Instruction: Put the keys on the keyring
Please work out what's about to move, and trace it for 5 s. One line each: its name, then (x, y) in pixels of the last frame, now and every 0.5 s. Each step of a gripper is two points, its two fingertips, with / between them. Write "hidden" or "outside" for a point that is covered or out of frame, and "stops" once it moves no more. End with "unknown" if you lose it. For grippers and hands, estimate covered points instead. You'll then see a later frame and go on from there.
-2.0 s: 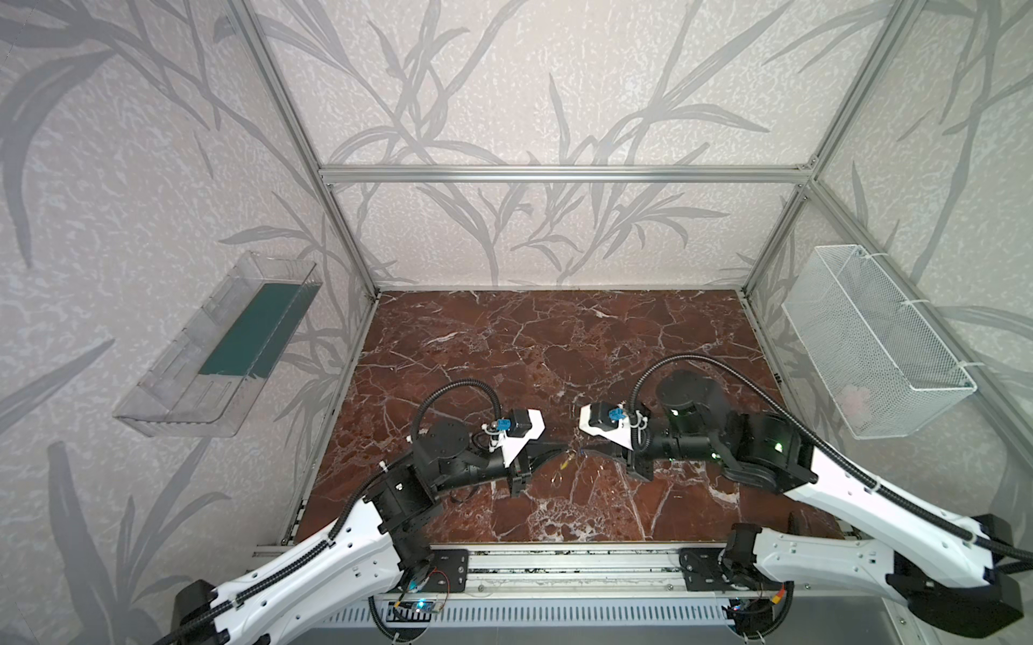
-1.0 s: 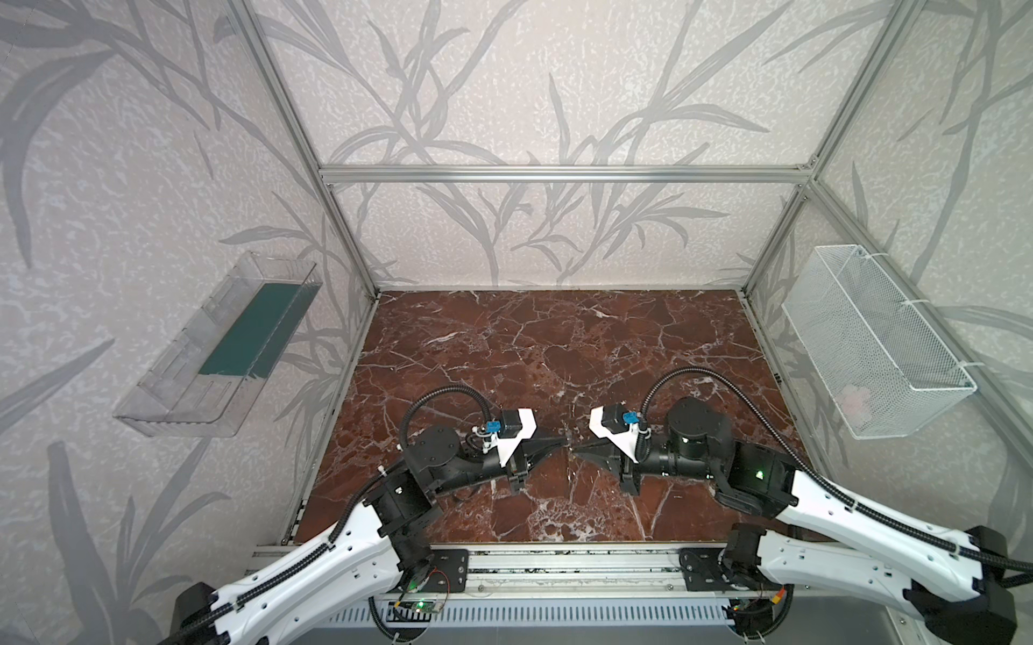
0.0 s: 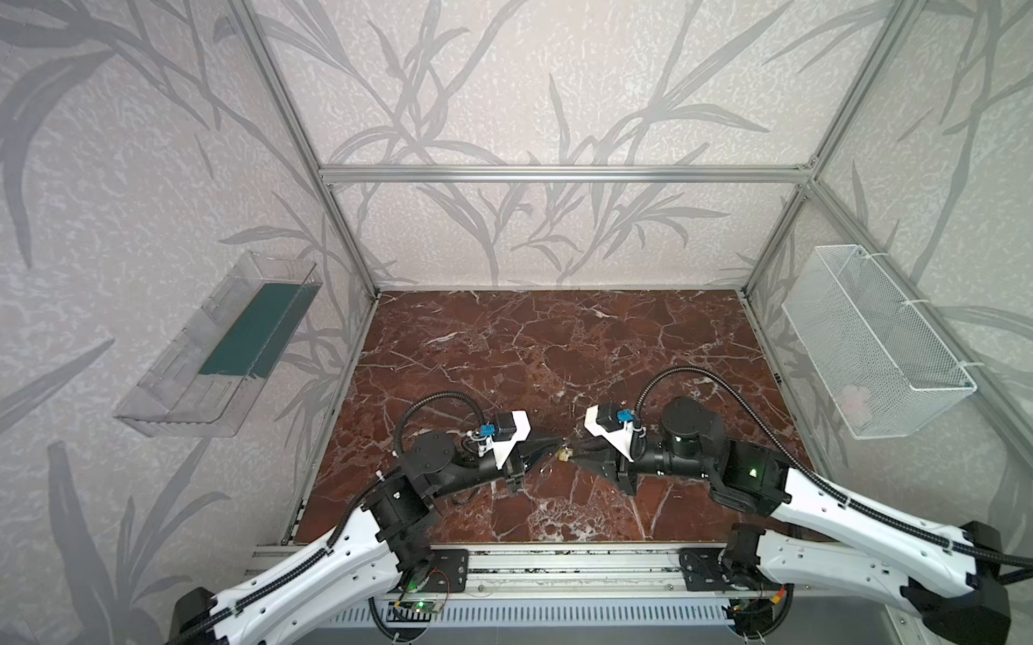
metal keyring plate: (570, 437) (570, 432) (571, 432) (570, 432) (568, 430) (564, 415) (564, 410) (570, 401) (575, 391) (581, 376) (591, 353)
key with yellow tag: (565, 455) (566, 450) (565, 448) (566, 448) (567, 447) (569, 441) (573, 431) (574, 417) (574, 402) (575, 393) hidden
key with blue tag: hidden hidden hidden hidden hidden hidden hidden hidden hidden (558, 383) (577, 358)
left gripper: (560, 439)/(560, 442) (562, 434)/(562, 439) (565, 434)/(565, 439) (562, 433)/(562, 438) (559, 429)/(560, 434) (554, 407)/(556, 412) (551, 393)/(554, 398) (550, 390)/(553, 395) (547, 387)/(550, 392) (549, 380)/(552, 385) (558, 366)/(561, 370)
right gripper: (568, 451)/(568, 456) (563, 455)/(563, 460) (558, 451)/(558, 456) (565, 451)/(565, 456) (572, 453)/(572, 458) (572, 460)/(572, 465) (564, 448)/(564, 453) (570, 427)/(570, 432) (577, 406)/(577, 411) (585, 384)/(585, 389) (595, 360)/(595, 364)

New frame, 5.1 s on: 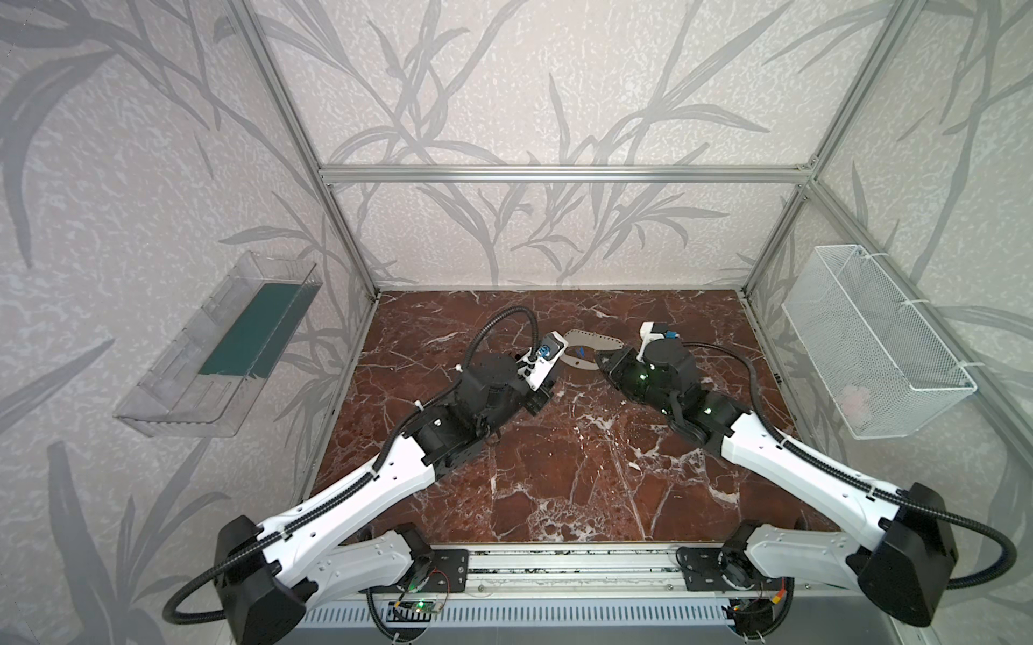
metal keyring plate: (592, 348) (592, 342) (590, 339) (587, 337) (589, 338) (591, 339) (591, 341) (591, 343) (584, 337) (561, 332) (570, 341)
key with blue tag: (581, 353) (584, 355) (588, 359) (591, 363) (590, 363) (589, 363) (590, 364) (591, 365) (588, 353) hidden (581, 387)
left gripper: (560, 363)/(563, 368) (573, 353)/(576, 358) (575, 352)/(578, 356) (576, 350)/(579, 355) (576, 350)/(579, 355) (575, 352)/(578, 356) (576, 353)/(579, 358) (578, 355)/(581, 360) (574, 349)/(577, 354) (554, 338)/(557, 342) (562, 341)/(566, 345)
right gripper: (597, 355)/(597, 360) (597, 345)/(597, 350) (597, 345)/(597, 351) (597, 345)/(597, 352) (598, 346)/(598, 352) (600, 347)/(600, 353) (600, 347)/(600, 354) (601, 347)/(600, 355) (598, 336)/(596, 347) (598, 331)/(596, 341) (611, 335)/(608, 344)

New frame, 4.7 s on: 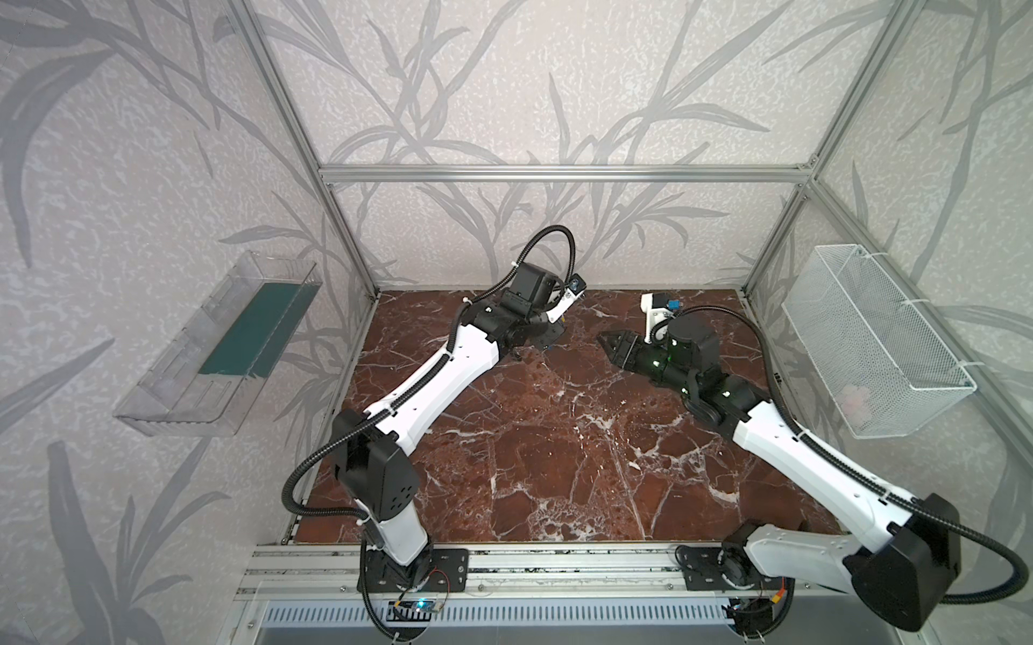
metal keyring plate: (550, 332) (583, 347) (600, 353) (597, 361) (575, 371) (565, 378) stops
key with yellow tag: hidden hidden (620, 377) (610, 378) (589, 374) stops
key with blue tag: hidden (581, 387) (594, 398) (605, 398) (600, 397) stops
left gripper: (544, 334)/(547, 339) (575, 345)/(578, 350) (592, 351)/(592, 357) (588, 360)/(588, 366) (567, 371)/(567, 376) (556, 374)/(556, 379) (544, 371)/(544, 383) (525, 348)/(525, 365) (505, 326)/(505, 348) (465, 350)/(463, 374) (446, 377)/(450, 400)
right gripper: (600, 334)/(599, 343) (618, 335)/(615, 345) (616, 343)/(613, 352) (615, 346)/(612, 356) (618, 345)/(615, 356) (618, 345)/(615, 357) (624, 348)/(621, 361) (637, 342)/(638, 361) (650, 337)/(655, 361) (671, 345)/(671, 371) (675, 355)/(673, 377)

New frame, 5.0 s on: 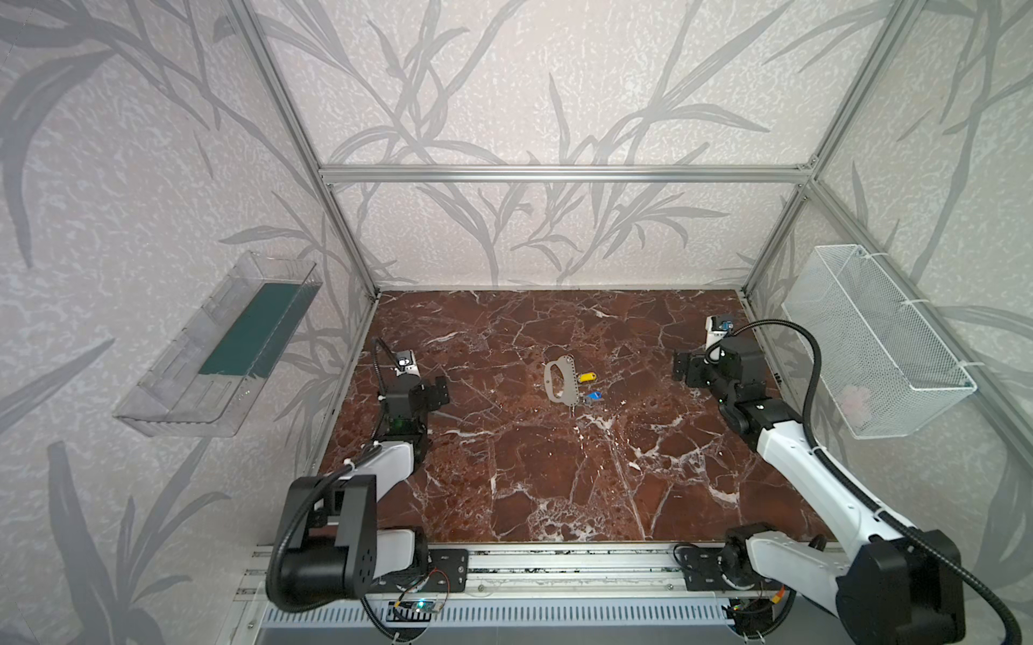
right gripper: (675, 355)/(673, 377) (670, 365)/(668, 387) (665, 376)/(663, 397) (662, 378)/(662, 400) (660, 380)/(661, 403) stops

